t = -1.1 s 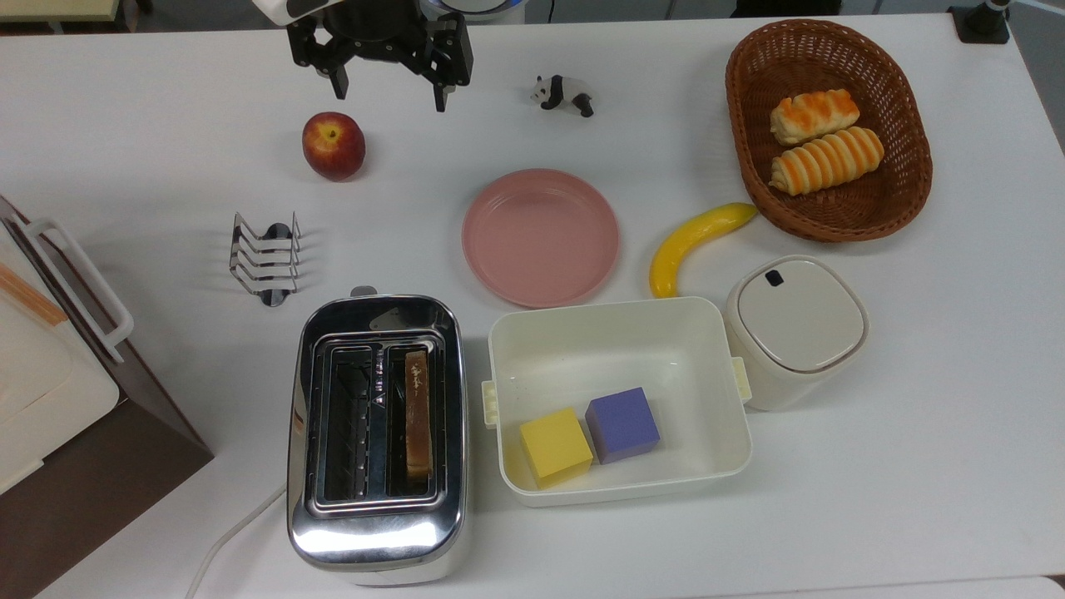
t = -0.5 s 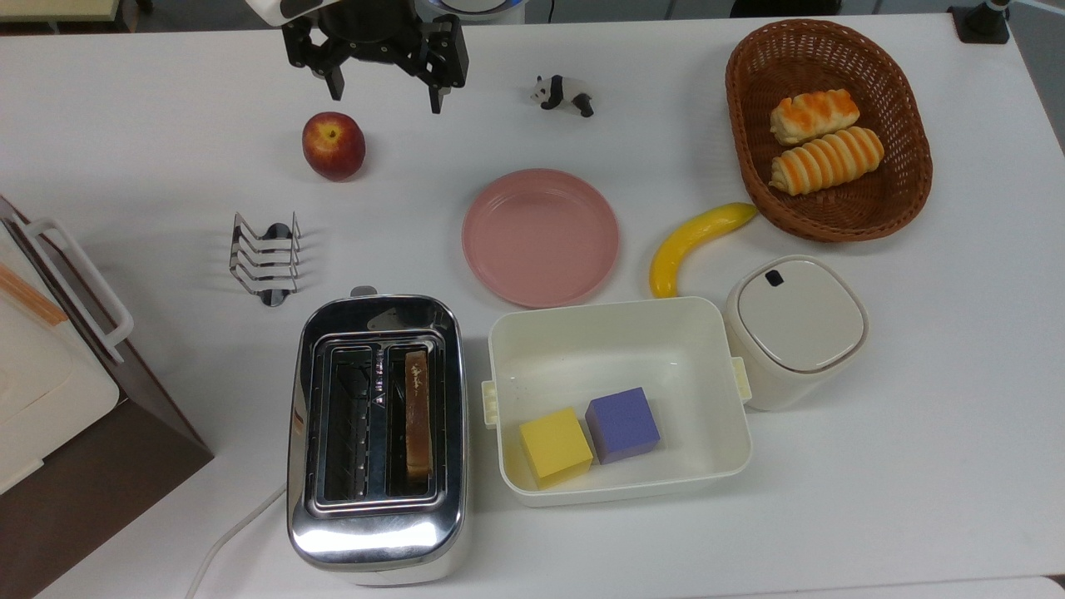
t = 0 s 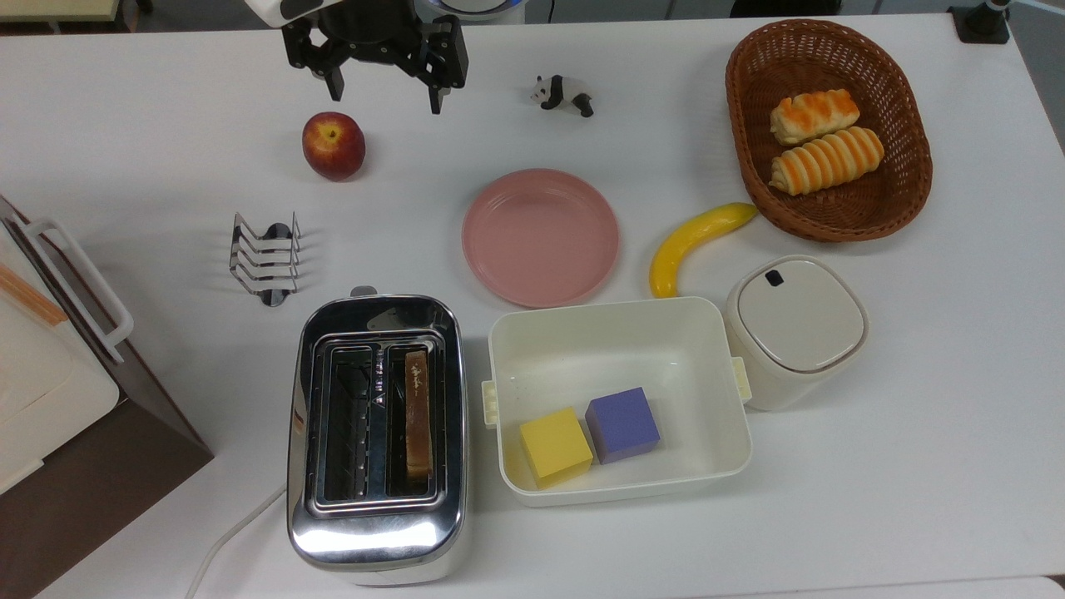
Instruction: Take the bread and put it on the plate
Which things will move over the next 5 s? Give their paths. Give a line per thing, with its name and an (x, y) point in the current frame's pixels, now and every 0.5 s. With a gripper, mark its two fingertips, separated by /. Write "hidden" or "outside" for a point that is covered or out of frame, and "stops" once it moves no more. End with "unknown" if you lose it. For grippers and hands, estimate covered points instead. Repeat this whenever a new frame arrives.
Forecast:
slice of bread: (421, 414) (421, 414) (421, 414) (421, 414) (421, 414) (421, 414) (421, 414) (413, 400) (387, 344) (459, 201) (530, 204)
gripper: (342, 95)/(433, 107) (340, 95)/(430, 107) (340, 100)/(430, 112) (340, 137)/(437, 146) (365, 258)/(464, 264) (369, 332)/(464, 338) (386, 377)/(456, 381) (409, 384)/(422, 385) (380, 286)/(393, 287) (442, 151)/(452, 150) (556, 177)/(564, 175)

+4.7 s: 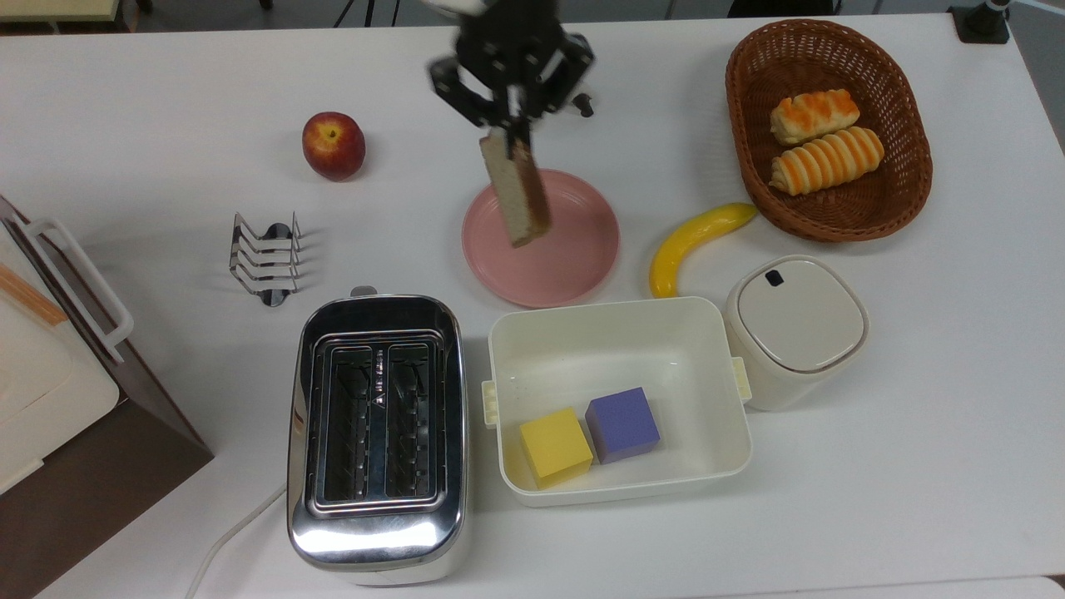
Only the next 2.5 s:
slice of bread: (516, 188) (543, 218) (519, 226) (545, 235) (566, 243) (566, 243)
gripper: (514, 154)/(523, 152) (564, 197)/(571, 195) (535, 210)/(551, 207) (542, 197)/(607, 187) (525, 147)/(612, 163) (383, 74)/(475, 90)

